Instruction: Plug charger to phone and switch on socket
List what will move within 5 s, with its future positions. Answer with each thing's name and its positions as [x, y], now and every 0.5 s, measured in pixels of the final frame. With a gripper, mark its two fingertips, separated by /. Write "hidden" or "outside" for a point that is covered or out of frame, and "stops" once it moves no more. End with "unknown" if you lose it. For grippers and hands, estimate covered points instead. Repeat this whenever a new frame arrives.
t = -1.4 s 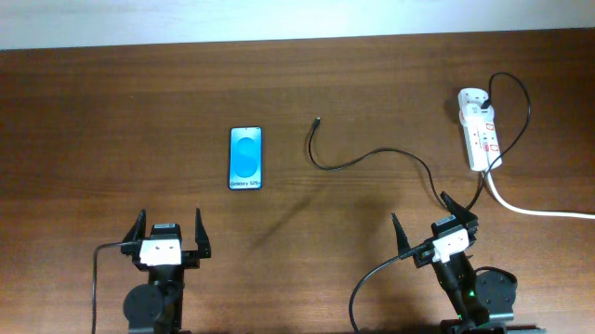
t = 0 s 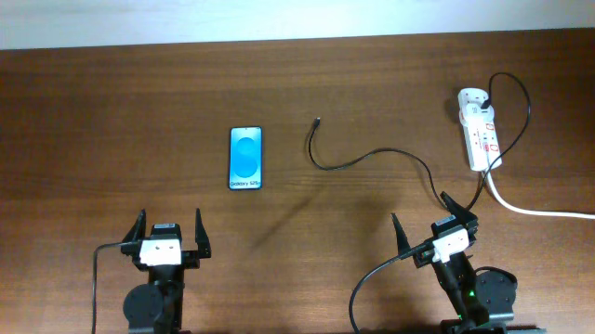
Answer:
robot's left gripper: [145, 214]/[196, 211] [145, 214]/[196, 211] [145, 214]/[196, 211] [145, 214]/[196, 211] [147, 214]/[198, 212] [148, 187]/[200, 190] [157, 139]/[208, 147] [181, 103]/[229, 111] [195, 95]/[235, 99] [231, 129]/[273, 126] [232, 151]/[272, 151]
robot's right gripper: [394, 215]/[441, 194] [394, 215]/[441, 194] [394, 215]/[441, 194] [394, 215]/[441, 194] [393, 215]/[438, 194] [397, 206]/[444, 185] [404, 168]/[453, 150] [408, 140]/[457, 128] [395, 134]/[439, 127] [393, 135]/[436, 129] [393, 137]/[436, 131]

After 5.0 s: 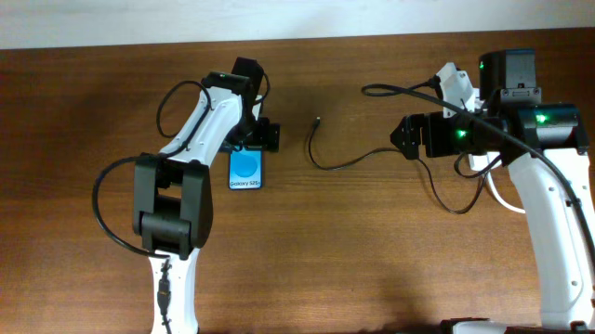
blue-screen smartphone: [245, 159] [245, 159] [246, 158] [247, 150] [255, 118] [281, 116] [298, 115] [313, 113] [315, 110] [298, 112] [298, 112]
robot's left gripper: [232, 151]/[272, 151] [228, 159]/[267, 161] [229, 161]/[267, 160] [233, 160]/[262, 157] [239, 120]/[270, 111] [275, 128]/[299, 105] [292, 130]/[311, 102] [307, 131]/[322, 98] [315, 124]/[328, 89] [296, 127]/[307, 94] [297, 128]/[308, 95]
robot's right gripper: [393, 137]/[436, 131] [393, 138]/[436, 133] [393, 139]/[436, 133] [393, 139]/[436, 134] [391, 135]/[433, 133] [390, 114]/[430, 127] [383, 106]/[419, 124] [368, 96]/[403, 114] [369, 88]/[405, 106] [306, 104]/[331, 115] [306, 112]/[308, 112]

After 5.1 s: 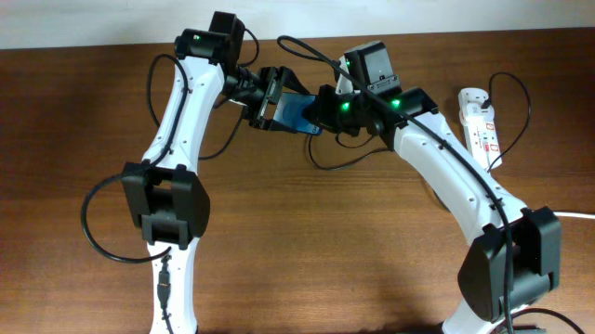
blue-screen smartphone: [298, 112] [315, 114] [353, 91] [362, 69] [342, 74] [337, 75] [335, 76] [335, 76] [335, 73] [311, 68] [270, 67]
robot's left gripper: [296, 128]/[308, 95] [308, 130]/[320, 92] [308, 88]/[325, 59] [319, 69]/[327, 48] [327, 75]/[344, 51] [334, 68]/[347, 47] [334, 68]/[347, 47] [333, 68]/[347, 47] [337, 59]/[339, 57] [319, 52]/[320, 51] [263, 58]/[263, 57]
robot's right gripper: [307, 112]/[307, 112] [329, 113]/[330, 113] [396, 77]/[397, 77] [382, 72]/[382, 72] [347, 80]/[347, 80] [337, 82]/[337, 82] [336, 82]/[336, 83] [335, 83]/[335, 84] [337, 78]/[337, 79] [336, 71]/[336, 93] [345, 84]/[376, 102]

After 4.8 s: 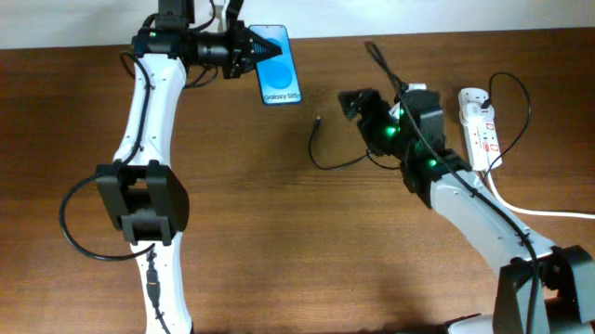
blue-screen smartphone: [275, 65] [262, 69] [248, 74] [240, 76] [244, 76] [257, 75] [271, 75] [279, 73] [281, 73] stops
black charger cable: [420, 161] [420, 161] [420, 161] [420, 161] [424, 159] [432, 162] [411, 161] [405, 159] stops
robot's left gripper: [279, 50]/[280, 50] [238, 61]/[239, 60] [244, 63]/[244, 62] [244, 63]/[244, 62] [244, 63]/[245, 62] [266, 61]/[266, 61] [279, 61]/[280, 60] [286, 61]/[286, 61] [287, 56]/[287, 55] [296, 60]/[296, 59] [290, 59]/[290, 58]
robot's right gripper: [344, 94]/[361, 119] [325, 91]/[353, 105] [311, 123]/[321, 128] [311, 123]/[318, 127] [332, 107]/[332, 107] [350, 128]/[350, 128] [294, 149]/[294, 149] [289, 138]/[289, 139] stops

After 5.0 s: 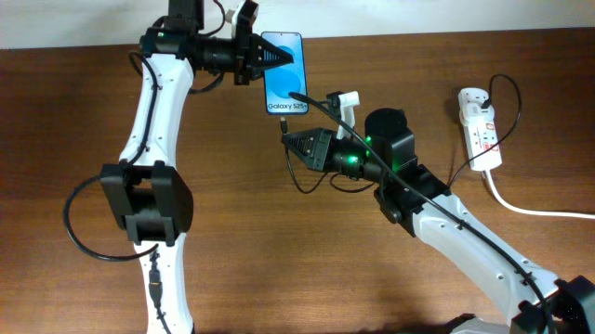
blue-screen smartphone: [284, 73] [284, 73] [284, 73] [284, 73] [287, 74] [287, 74] [286, 73] [288, 74] [290, 74] [302, 79] [286, 74]
robot's left gripper: [290, 59]/[290, 58] [290, 59]/[290, 58] [290, 59]/[291, 58] [291, 59]/[291, 58] [292, 59]/[292, 58] [292, 59]/[292, 58] [289, 58]/[290, 57] [296, 60]/[297, 60] [297, 60]/[297, 60] [303, 62]/[303, 62] [286, 58]/[286, 57]
robot's right gripper: [286, 138]/[286, 138] [293, 137]/[293, 137] [292, 136]/[293, 136] [292, 135]/[292, 135] [292, 137]/[293, 137] [292, 137]/[292, 137] [297, 134]/[297, 134] [296, 136]/[296, 136] [296, 135]/[296, 135] [296, 130]/[296, 130] [299, 126]/[299, 126]

